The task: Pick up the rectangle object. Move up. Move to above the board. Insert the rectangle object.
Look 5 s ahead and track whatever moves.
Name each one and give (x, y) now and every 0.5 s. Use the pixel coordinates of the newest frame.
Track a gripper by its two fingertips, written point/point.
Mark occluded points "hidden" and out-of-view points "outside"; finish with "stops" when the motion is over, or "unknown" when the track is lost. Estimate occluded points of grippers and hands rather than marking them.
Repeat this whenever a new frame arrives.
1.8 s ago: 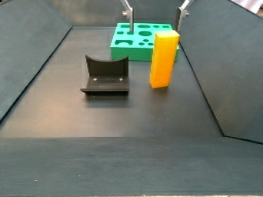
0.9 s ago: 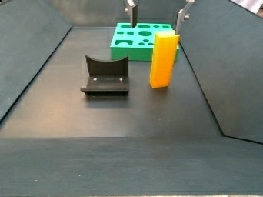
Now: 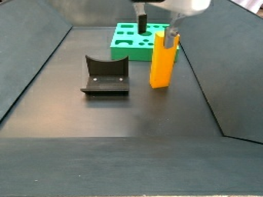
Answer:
yellow rectangular block: (164, 59) (164, 59) (164, 60) (165, 61) (165, 61) (165, 55) (169, 38) (178, 17) (169, 9) (156, 5) (142, 0)
gripper: (142, 33)/(166, 45) (147, 31)/(165, 43) (165, 43)/(175, 51) (167, 44)/(174, 50) (167, 44)/(174, 50) (167, 37)/(175, 43) (170, 20)/(179, 26) outside/(198, 3) outside outside outside

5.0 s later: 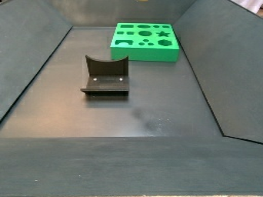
yellow rectangular block: (142, 0) (142, 2) (142, 4) (141, 6) (140, 8) (137, 9) (133, 9) (133, 9) (132, 9) (131, 9) (129, 10)

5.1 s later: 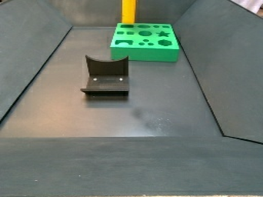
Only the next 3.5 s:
yellow rectangular block: (129, 11) (127, 11) (128, 12) (129, 12) (128, 12) (127, 13) (127, 15) (127, 18)
gripper: outside outside outside outside outside outside outside (130, 6)/(130, 9)

